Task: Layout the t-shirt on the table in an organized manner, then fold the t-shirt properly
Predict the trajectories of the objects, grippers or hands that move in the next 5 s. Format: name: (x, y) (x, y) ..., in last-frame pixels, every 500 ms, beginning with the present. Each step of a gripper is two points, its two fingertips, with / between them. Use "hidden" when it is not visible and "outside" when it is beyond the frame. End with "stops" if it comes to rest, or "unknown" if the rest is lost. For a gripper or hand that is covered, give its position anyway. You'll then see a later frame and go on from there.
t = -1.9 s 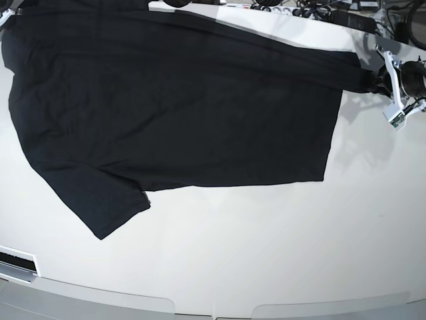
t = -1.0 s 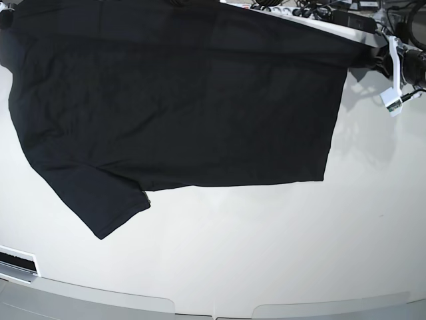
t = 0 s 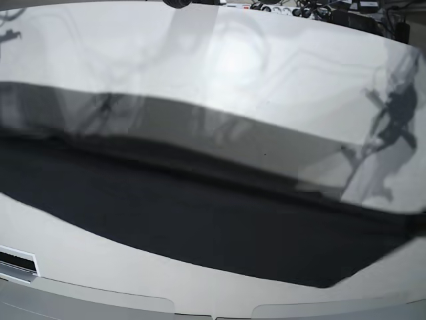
black t-shirt: (210, 210) (199, 150) (186, 158) (185, 154) (190, 141) (200, 155) (210, 168) (212, 156) (207, 145) (214, 202) (212, 185)
robot's left gripper: (422, 234)/(421, 233) (398, 127)/(397, 126) (399, 192)/(398, 192) (404, 196)/(403, 195) (388, 154)/(387, 154) (395, 121)/(394, 121) outside (399, 157)/(399, 157) (392, 134)/(392, 134) outside (386, 136)/(386, 136)
robot's right gripper: outside (18, 68)/(16, 69) (14, 116)/(12, 117) (3, 113)/(1, 114) (8, 85)/(6, 86) (22, 51)/(20, 52) outside (1, 96)/outside (16, 72)/(14, 73) outside (50, 51)/(48, 52)

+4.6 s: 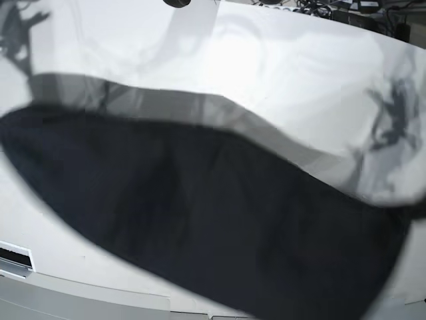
black t-shirt: (216, 217) (211, 177) (206, 137) (208, 126) (207, 181) (208, 219) (207, 134) (206, 129) (203, 128) stops
robot's left gripper: (417, 219)/(417, 218) (385, 128)/(385, 128) (398, 118)/(397, 118) (389, 91)/(389, 90) outside outside (419, 160)/(418, 159) (408, 126)/(408, 126) (415, 137)/(405, 134) (410, 138)/(399, 135) (409, 137)/(399, 134)
robot's right gripper: (2, 121)/outside (51, 51)/(50, 52) (32, 59)/(31, 59) (40, 45)/(39, 45) outside outside (29, 92)/(28, 93) (21, 94)/(19, 95) (32, 79)/(12, 86) (85, 40)/(69, 39) (93, 50)/(82, 44)

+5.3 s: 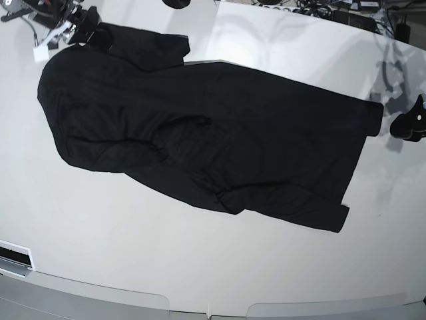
black t-shirt: (202, 127) (202, 127) (198, 121) (198, 121) (198, 120) (198, 120) (198, 121) (199, 121) (201, 116) (207, 106) (208, 101)
robot's left gripper: (409, 137)/(399, 134) (409, 138)/(399, 134) (412, 122)/(399, 119) (405, 102)/(390, 102) (401, 98)/(387, 100) (372, 98)/(363, 99) (386, 105)/(374, 107) (372, 106)/(372, 106) (403, 118)/(402, 118) (397, 64)/(396, 64) (395, 42)/(394, 41)
robot's right gripper: (108, 41)/(101, 36) (100, 45)/(100, 45) (81, 36)/(80, 37) (81, 36)/(80, 36) (81, 37)/(80, 37) (81, 36)/(80, 37) (81, 38)/(80, 39) (80, 42)/(79, 43) (64, 36)/(63, 38) (64, 10)/(63, 11) (66, 9)/(64, 10)

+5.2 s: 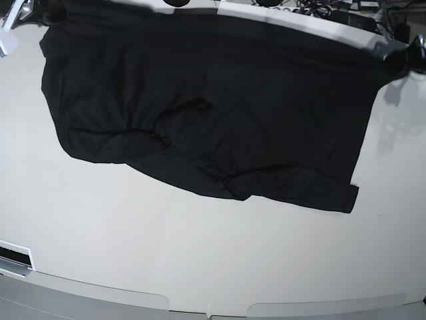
black t-shirt: (206, 101) (210, 114) (213, 124) stops
robot's left gripper: (393, 68)/(393, 68) (392, 105)/(391, 105) (381, 118)/(380, 117) (390, 132)/(378, 128) (389, 146)/(376, 143) (389, 147)/(376, 144) (390, 146)/(377, 143) (387, 145)/(374, 142) (384, 144)/(371, 142) (413, 162)/(398, 165) (393, 195)/(379, 198)
robot's right gripper: (66, 17)/(64, 19) (56, 58)/(55, 58) (54, 77)/(53, 77) (54, 96)/(37, 103) (112, 119)/(93, 133) (166, 125)/(149, 149) (200, 121)/(183, 145) (191, 129)/(180, 142) (195, 143)/(194, 145) (166, 178)/(165, 180) (168, 158)/(166, 160)

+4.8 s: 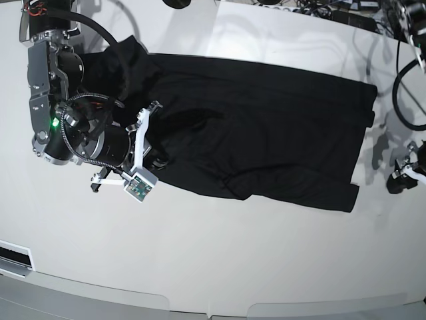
robot's left gripper: (412, 181)/(398, 187) (384, 191)/(370, 195) (367, 186)/(353, 191) (367, 188)/(367, 188) (353, 211)/(352, 211) (379, 185)/(363, 191) (374, 193)/(359, 199) (357, 193)/(350, 196) (346, 206)/(339, 208) (352, 199)/(351, 200) (339, 205)/(338, 205)

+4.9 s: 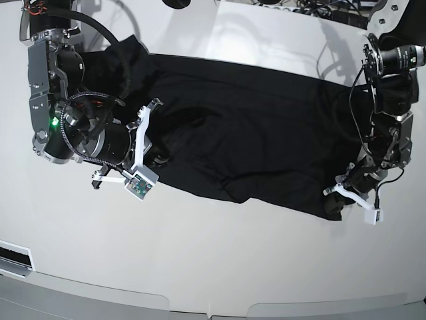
black t-shirt: (211, 126) (211, 126) (210, 127) (207, 132) (209, 121) (210, 118) (209, 116) (207, 115) stops
robot's left gripper: (338, 207)/(337, 207) (359, 212)/(358, 212) (361, 212)/(360, 212) (357, 209)/(357, 209) (344, 203)/(343, 204) (356, 194)/(355, 194) (365, 168)/(364, 168) (360, 144)/(359, 144) (373, 146)/(363, 147) (362, 148)/(352, 148) (358, 132)/(347, 132)
robot's right gripper: (168, 155)/(167, 157) (155, 167)/(154, 169) (83, 179)/(82, 181) (43, 196)/(41, 197) (53, 161)/(51, 162) (48, 143)/(47, 144) (49, 144)/(47, 145) (51, 131)/(50, 133) (48, 152)/(26, 161) (115, 158)/(92, 166) (122, 163)/(102, 167)

